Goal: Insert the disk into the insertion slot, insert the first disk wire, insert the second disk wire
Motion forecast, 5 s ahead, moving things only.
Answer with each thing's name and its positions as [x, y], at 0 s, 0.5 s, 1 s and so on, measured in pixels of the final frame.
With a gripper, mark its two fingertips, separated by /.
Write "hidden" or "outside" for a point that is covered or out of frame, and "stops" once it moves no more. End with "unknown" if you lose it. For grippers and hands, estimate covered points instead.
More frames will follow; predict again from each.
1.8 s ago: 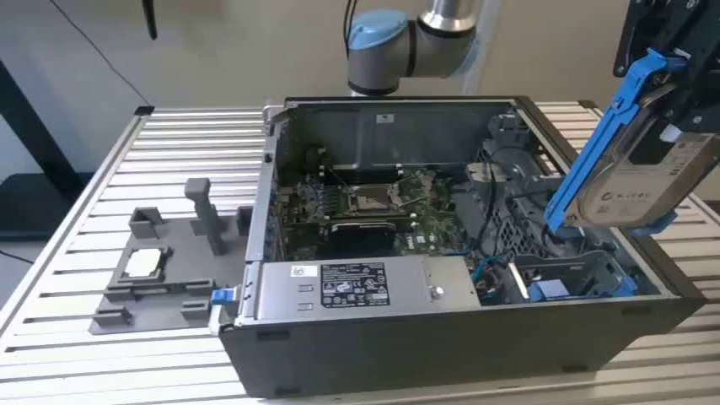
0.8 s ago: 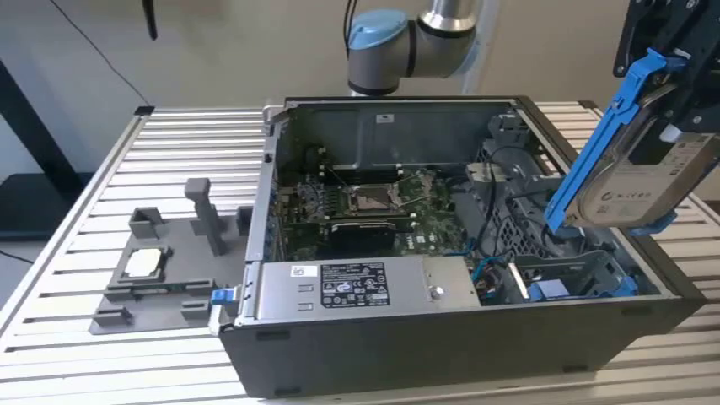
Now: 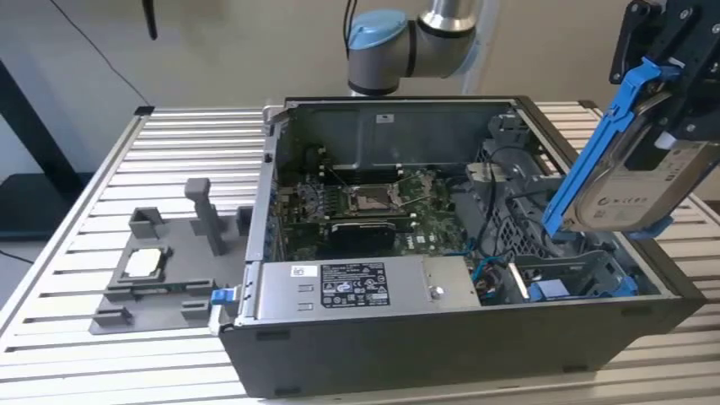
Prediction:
hard disk in blue caddy: [648, 161] [644, 169] [640, 178] [636, 186] [632, 191] [629, 195] [626, 199] [623, 203] [621, 207] [618, 210] [614, 214]
gripper: [622, 147]/[640, 163] [619, 155]/[636, 171] [616, 162]/[633, 179] [612, 168]/[628, 185] [608, 173]/[624, 190] [606, 178]/[622, 195] [603, 182]/[619, 199] [601, 186]/[617, 203] [600, 188]/[615, 205] [597, 192]/[612, 209] [593, 198]/[608, 215]

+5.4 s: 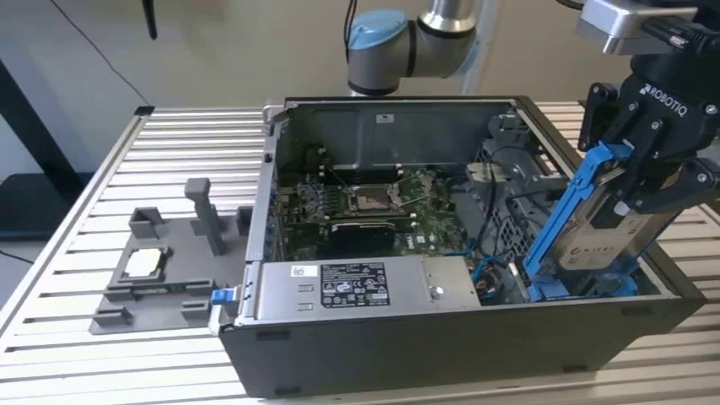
hard disk in blue caddy: [611, 218] [607, 221] [603, 224] [600, 226] [596, 228] [593, 230] [591, 231] [590, 232] [589, 233] [586, 239] [571, 261]
gripper: [590, 202]/[604, 219] [587, 205]/[601, 222] [584, 207]/[597, 225] [581, 208]/[594, 225] [578, 208]/[591, 225] [574, 211]/[586, 228] [571, 216]/[583, 233] stops

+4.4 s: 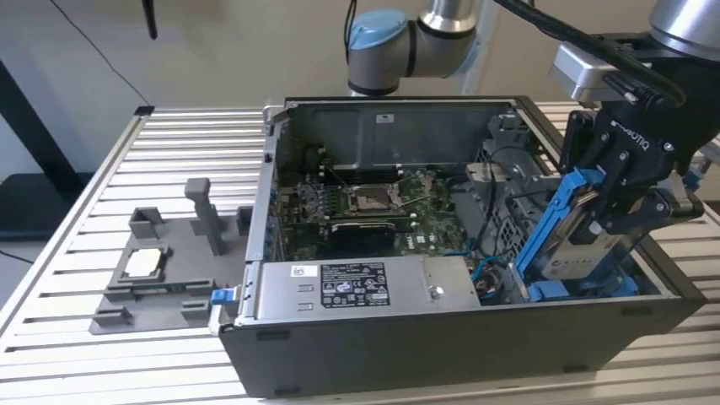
hard disk in blue caddy: [588, 234] [574, 257] [560, 280] [546, 303] stops
gripper: [570, 217]/[582, 234] [569, 216]/[583, 235] [565, 209]/[589, 241] [565, 207]/[590, 242] [565, 207]/[590, 242] [565, 207]/[590, 242] [566, 202]/[591, 238] [567, 195]/[593, 231] [566, 187]/[589, 223] [562, 181]/[584, 216] [556, 174]/[577, 208]

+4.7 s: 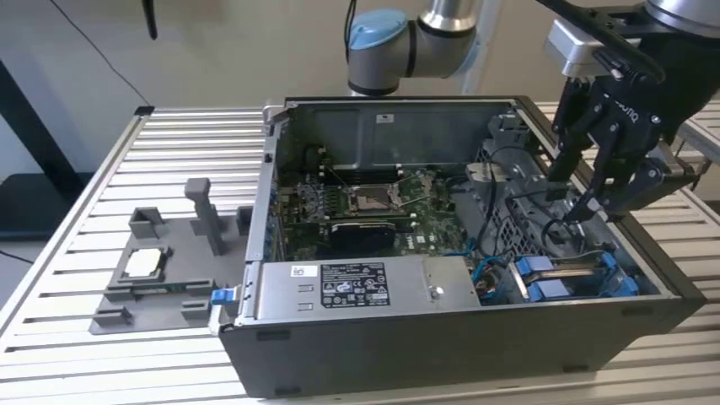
gripper: [559, 178]/[581, 212] [554, 173]/[575, 206] [551, 173]/[572, 206] [552, 174]/[573, 206] [553, 177]/[571, 204] [556, 184]/[566, 198] stops

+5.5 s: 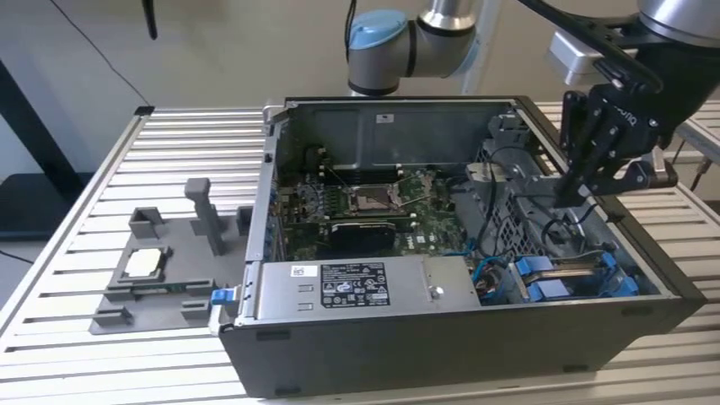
gripper: [566, 192]/[571, 198] [570, 194]/[574, 200] [572, 197]/[576, 203] [575, 201]/[579, 208] [580, 205]/[584, 212] [583, 210]/[588, 217] [586, 214]/[590, 221] [589, 218]/[594, 225] [591, 222]/[596, 229] [590, 226]/[595, 233] [589, 229]/[593, 236]

